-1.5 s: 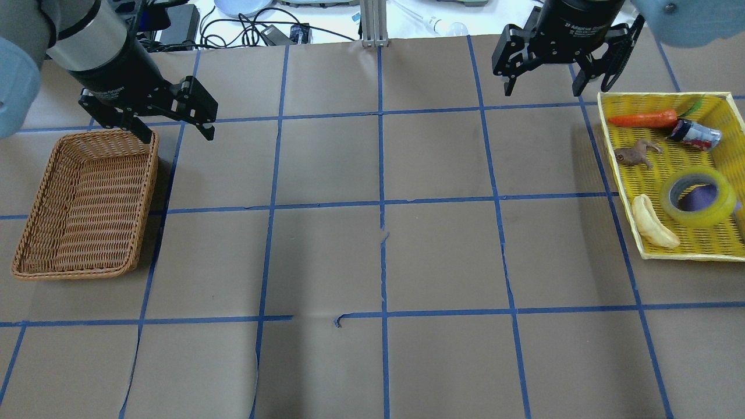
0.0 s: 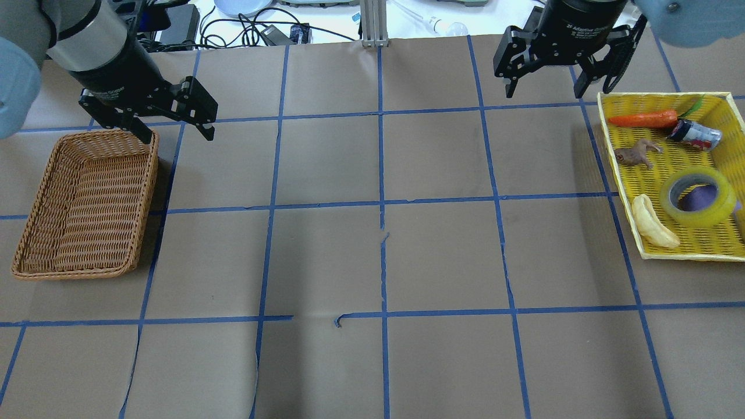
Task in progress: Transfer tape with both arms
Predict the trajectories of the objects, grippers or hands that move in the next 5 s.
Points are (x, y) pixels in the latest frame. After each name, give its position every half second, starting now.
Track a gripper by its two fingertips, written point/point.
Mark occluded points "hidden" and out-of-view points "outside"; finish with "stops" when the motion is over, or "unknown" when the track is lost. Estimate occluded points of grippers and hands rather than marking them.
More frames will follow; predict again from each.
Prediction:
yellow tape roll: (700, 197) (700, 197) (700, 197) (700, 197) (700, 197) (700, 197) (700, 197) (700, 197) (700, 198) (703, 192) (681, 167)
robot's right gripper: (511, 92)/(574, 93) (512, 93)/(575, 94) (512, 93)/(575, 94) (512, 93)/(575, 94) (518, 93)/(581, 93) (577, 107)/(639, 97) (652, 159)/(702, 143) (682, 183)/(731, 169) (700, 184)/(734, 174) (722, 182)/(737, 178) (734, 144)/outside

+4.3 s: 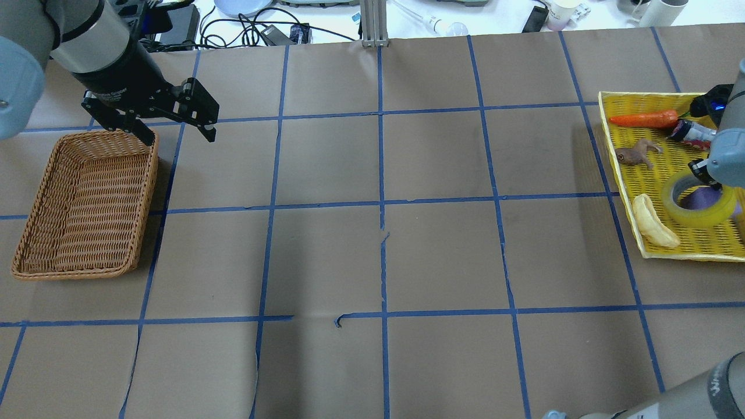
yellow tape roll: (700, 199) (708, 182) (624, 140) (522, 111) (428, 142) (393, 176) (389, 187) (385, 198) stops
robot's left gripper: (154, 141)/(211, 137) (155, 141)/(212, 137) (154, 141)/(212, 137) (143, 141)/(200, 135) (142, 141)/(199, 135) (143, 142)/(200, 136) (143, 142)/(200, 136) (145, 142)/(201, 136) (158, 147)/(213, 141) (223, 150)/(277, 143) (287, 167)/(334, 158)
robot's right gripper: (719, 183)/(734, 179) (731, 168)/(744, 164) (687, 109)/(699, 104) (533, 94)/(543, 92) (441, 132)/(451, 131) (409, 176)/(419, 175) (401, 192)/(411, 191) (392, 172)/(428, 170) (430, 126)/(477, 128) (463, 122)/(521, 123) (473, 122)/(534, 123)

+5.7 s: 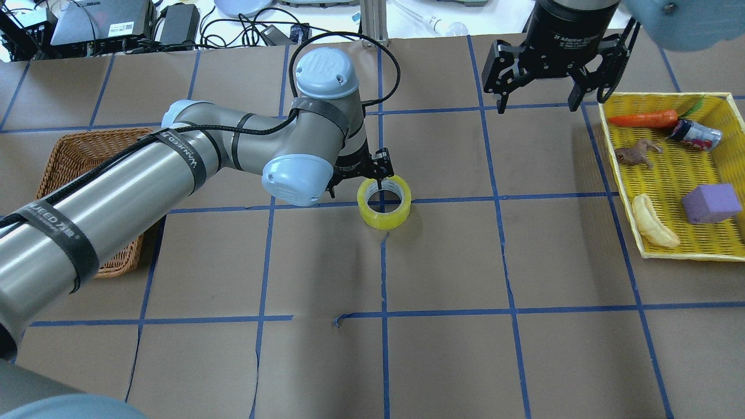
yellow tape roll: (384, 200) (384, 200) (384, 200) (385, 193) (365, 181) (276, 177) (187, 174) (135, 180) (107, 192) (105, 199) (107, 200)
robot's left gripper: (333, 192)/(375, 184) (343, 196)/(381, 189) (348, 202)/(379, 196) (359, 193)/(368, 192) (342, 180)/(351, 179) (256, 159)/(266, 158) (151, 161)/(161, 161) (81, 176)/(89, 178) (65, 180)/(72, 183) (79, 182)/(87, 185) (88, 152)/(113, 160)

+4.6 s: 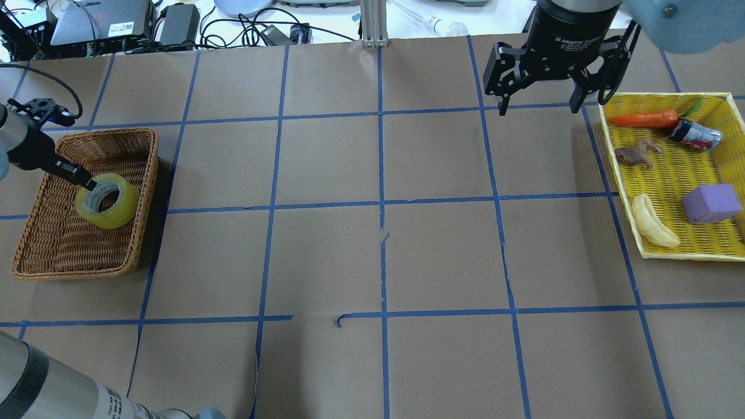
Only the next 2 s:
robot's left gripper: (79, 181)/(90, 184) (95, 147)/(120, 154) (152, 130)/(185, 132) (201, 137)/(248, 137) (207, 147)/(261, 146)

